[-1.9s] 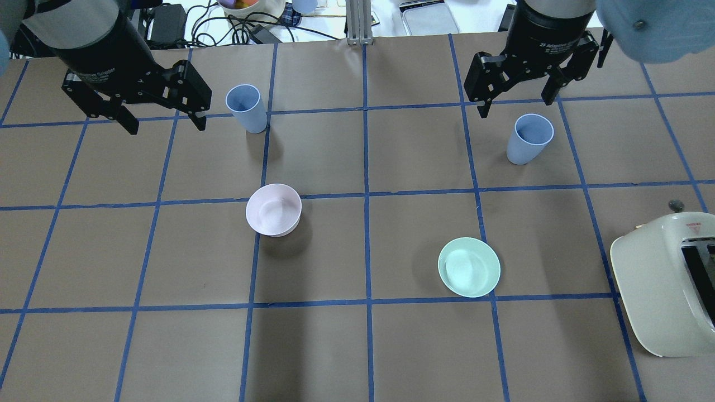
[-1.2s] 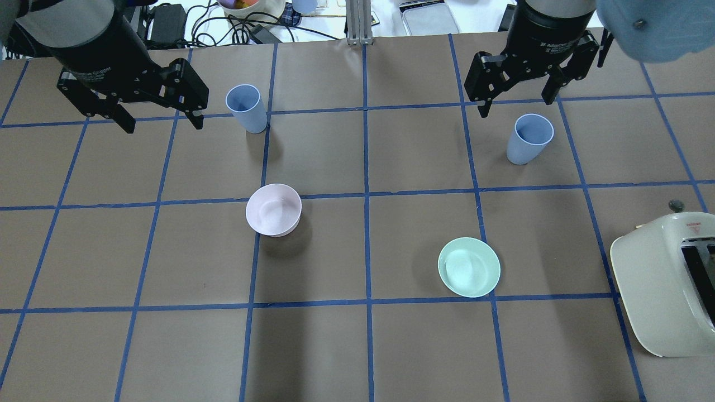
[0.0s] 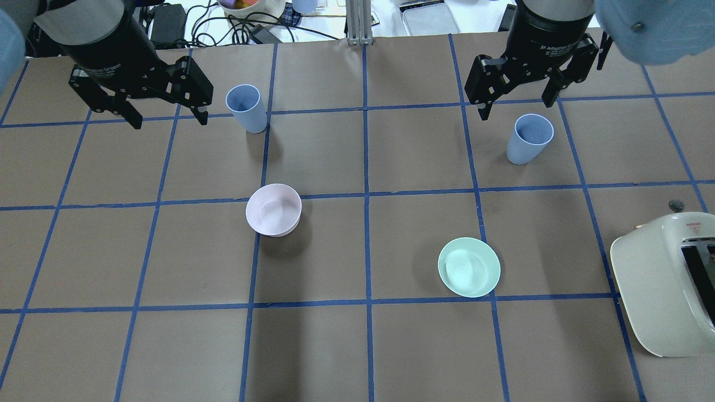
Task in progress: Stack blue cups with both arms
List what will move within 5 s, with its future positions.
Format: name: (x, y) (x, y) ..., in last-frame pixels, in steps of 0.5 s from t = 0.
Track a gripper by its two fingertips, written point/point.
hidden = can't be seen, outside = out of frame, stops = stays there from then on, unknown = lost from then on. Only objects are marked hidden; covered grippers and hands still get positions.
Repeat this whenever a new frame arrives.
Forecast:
blue cup: (248, 108) (248, 108) (248, 108) (248, 108) (248, 108) (272, 100) (318, 113) (351, 155) (359, 171) stops
robot's left gripper: (144, 123)/(204, 119) (192, 84)/(240, 79) (219, 80)/(259, 78) (237, 95)/(271, 94) (254, 100)/(267, 100) (276, 90)/(278, 90) (356, 116)/(358, 116) (370, 155)/(372, 155) (363, 157)/(381, 158) (302, 121)/(347, 117) (224, 105)/(278, 103)
robot's right gripper: (485, 115)/(543, 103) (485, 115)/(543, 104) (486, 115)/(544, 103) (486, 116)/(544, 104) (486, 116)/(544, 104) (486, 113)/(544, 102) (486, 115)/(545, 103) (491, 115)/(550, 104) (498, 112)/(557, 102) (515, 97)/(569, 87) (532, 94)/(579, 86)

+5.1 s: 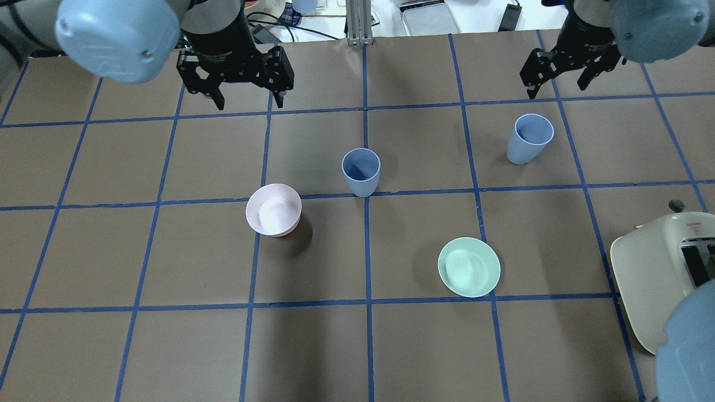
blue cup: (530, 138) (530, 138) (530, 138) (530, 138) (528, 136) (524, 124) (479, 111) (402, 119) (362, 139) (359, 149) (360, 157)
robot's left gripper: (219, 107)/(274, 106) (189, 111)/(247, 112) (185, 110)/(243, 110) stops
robot's right gripper: (534, 94)/(580, 86) (536, 104)/(578, 98) (530, 116)/(571, 111) (527, 129)/(567, 123) (534, 134)/(553, 131) (544, 121)/(546, 121) (493, 104)/(496, 104) (415, 116)/(417, 116) (381, 137)/(384, 137) (378, 145)/(380, 146) (376, 129)/(401, 131)

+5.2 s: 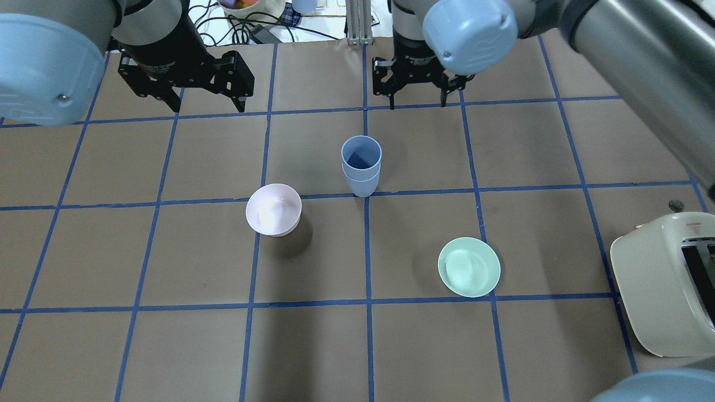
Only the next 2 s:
robot's right gripper: (396, 108)/(438, 106) (482, 81)/(541, 73) (498, 97)/(559, 93) (491, 97)/(550, 96) (490, 99)/(549, 99)

